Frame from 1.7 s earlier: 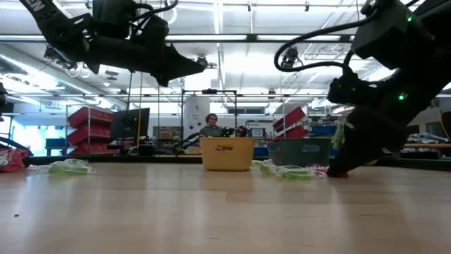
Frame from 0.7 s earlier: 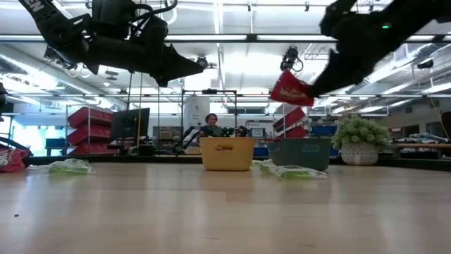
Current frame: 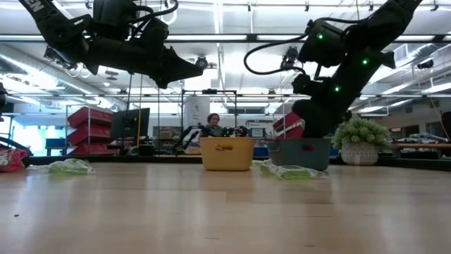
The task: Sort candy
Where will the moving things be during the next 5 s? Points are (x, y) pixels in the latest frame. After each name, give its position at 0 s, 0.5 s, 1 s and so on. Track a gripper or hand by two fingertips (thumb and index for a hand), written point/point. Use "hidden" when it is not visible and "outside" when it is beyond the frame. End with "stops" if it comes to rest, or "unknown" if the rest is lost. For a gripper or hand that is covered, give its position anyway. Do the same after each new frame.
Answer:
grey plastic bin: (299, 155) (299, 155) (299, 155) (299, 155) (299, 155) (299, 155) (299, 155) (299, 155) (298, 147) (292, 149) (289, 154)
red candy packet: hidden (304, 150) hidden hidden hidden hidden hidden hidden hidden hidden (290, 152)
robot's left gripper: (203, 72)/(203, 72) (202, 76)/(202, 76) (194, 82)/(194, 82) (194, 83)/(194, 83) (194, 82)/(194, 82) (194, 83)/(194, 83) stops
robot's right gripper: (302, 146)/(304, 145) (293, 124)/(302, 124) (289, 141)/(290, 141) (284, 128)/(286, 129) (276, 135)/(286, 137) (277, 158)/(288, 160) (281, 158)/(282, 158) (272, 131)/(274, 132) (269, 162)/(280, 159) (276, 161)/(280, 160) (277, 121)/(277, 121)

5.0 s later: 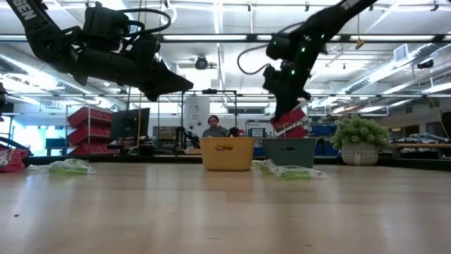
human hand: outside outside outside outside outside outside outside outside outside (0, 208)/(13, 216) (19, 194)/(35, 204)
robot's left gripper: (193, 86)/(193, 86) (193, 86)/(193, 86) (194, 91)/(194, 91) (198, 102)/(198, 102) (222, 122)/(222, 121) (228, 143)/(231, 142) (225, 150)/(230, 149) (227, 153)/(231, 152) (229, 157)/(234, 156) (229, 157)/(231, 156) (224, 158)/(226, 157)
robot's right gripper: (277, 121)/(277, 121) (283, 134)/(283, 134) (281, 138)/(284, 139) (279, 114)/(282, 116) (284, 82)/(286, 84) stops

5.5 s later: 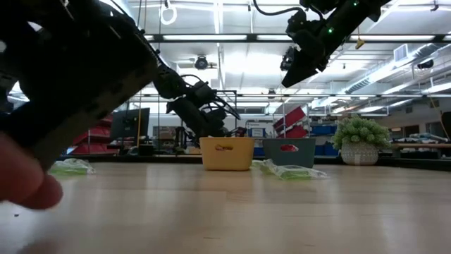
human hand: (37, 181)/(56, 193) (0, 201)/(46, 212) outside outside outside (0, 206)/(45, 211) (17, 180)/(62, 187) (36, 152)/(80, 162) (55, 144)/(99, 150) (27, 193)/(83, 183) (61, 31)/(96, 25)
robot's left gripper: (225, 156)/(229, 155) (226, 158)/(230, 158) (226, 158)/(226, 158) (221, 153)/(221, 153) (222, 158)/(224, 158) (224, 162)/(226, 163) (220, 153)/(220, 153) (231, 145)/(231, 145) (225, 152)/(226, 153) (225, 161)/(226, 162) (224, 137)/(224, 137)
robot's right gripper: (283, 85)/(286, 86) (284, 85)/(286, 86) (284, 85)/(285, 86) (286, 87)/(286, 87) (285, 87)/(286, 87) (286, 88)/(287, 88) (287, 89)/(287, 89) (286, 88)/(286, 88) (283, 87)/(284, 87) (284, 87)/(285, 87) (293, 94)/(293, 95)

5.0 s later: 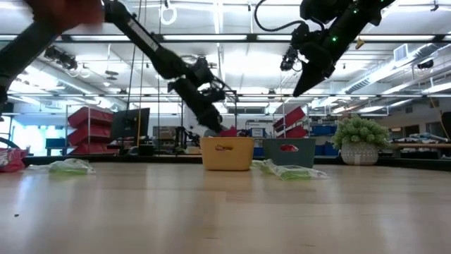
red candy packet: (228, 135) (247, 138) (266, 140) (285, 142) hidden hidden hidden hidden hidden hidden hidden
robot's left gripper: (224, 134)/(224, 134) (267, 110)/(267, 110) (277, 138)/(277, 138) (277, 135)/(276, 138) (270, 122)/(270, 123) (275, 88)/(275, 88) (236, 75)/(236, 75) (188, 73)/(188, 73) (181, 73)/(181, 73) stops
robot's right gripper: (294, 95)/(294, 95) (324, 108)/(324, 108) (333, 97)/(333, 97) (319, 98)/(321, 99) (314, 92)/(318, 93) (287, 109)/(288, 109) (280, 141)/(280, 141) (281, 137)/(281, 137) (340, 108)/(337, 115) outside outside

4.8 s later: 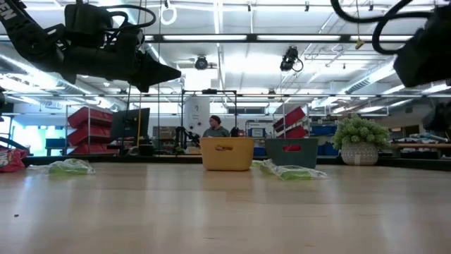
red candy packet: hidden hidden (311, 136) (290, 140) (290, 148) stops
red candy packet: hidden hidden hidden hidden hidden hidden hidden hidden hidden (364, 144) (290, 133)
robot's left gripper: (181, 74)/(181, 74) (181, 76)/(181, 76) (181, 76)/(181, 76) (181, 79)/(181, 79) (180, 81)/(180, 81) stops
robot's right gripper: outside outside (301, 127)/(301, 127) (282, 134)/(282, 134) (280, 141)/(284, 142) (300, 104)/(299, 114) (421, 88)/(398, 117) outside outside (315, 121)/(315, 121) (284, 136)/(284, 136)

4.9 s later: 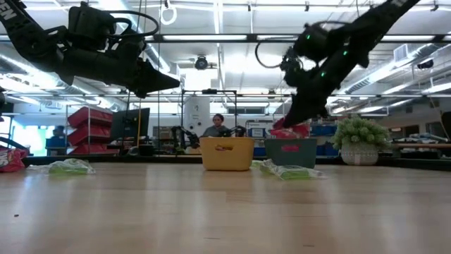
grey plastic bin: (290, 154) (290, 154) (290, 154) (291, 154) (296, 154) (298, 155) (302, 155) stops
red candy packet: (289, 131) (293, 142) (291, 147) (292, 148) (297, 149) (299, 149) (304, 149) stops
robot's left gripper: (180, 84)/(180, 84) (180, 85)/(180, 85) (180, 85)/(180, 85) (179, 89)/(179, 89) (180, 97)/(180, 97) (162, 105)/(162, 105) (97, 117)/(96, 115) (51, 130)/(57, 130) (22, 153)/(27, 158) (10, 165)/(9, 166) outside
robot's right gripper: (284, 126)/(284, 126) (293, 138)/(296, 140) (284, 118)/(285, 119) (273, 149)/(273, 149) (281, 140)/(281, 140) (300, 144)/(300, 144) (296, 111)/(298, 111) (295, 108)/(298, 108) (296, 108)/(298, 108) stops

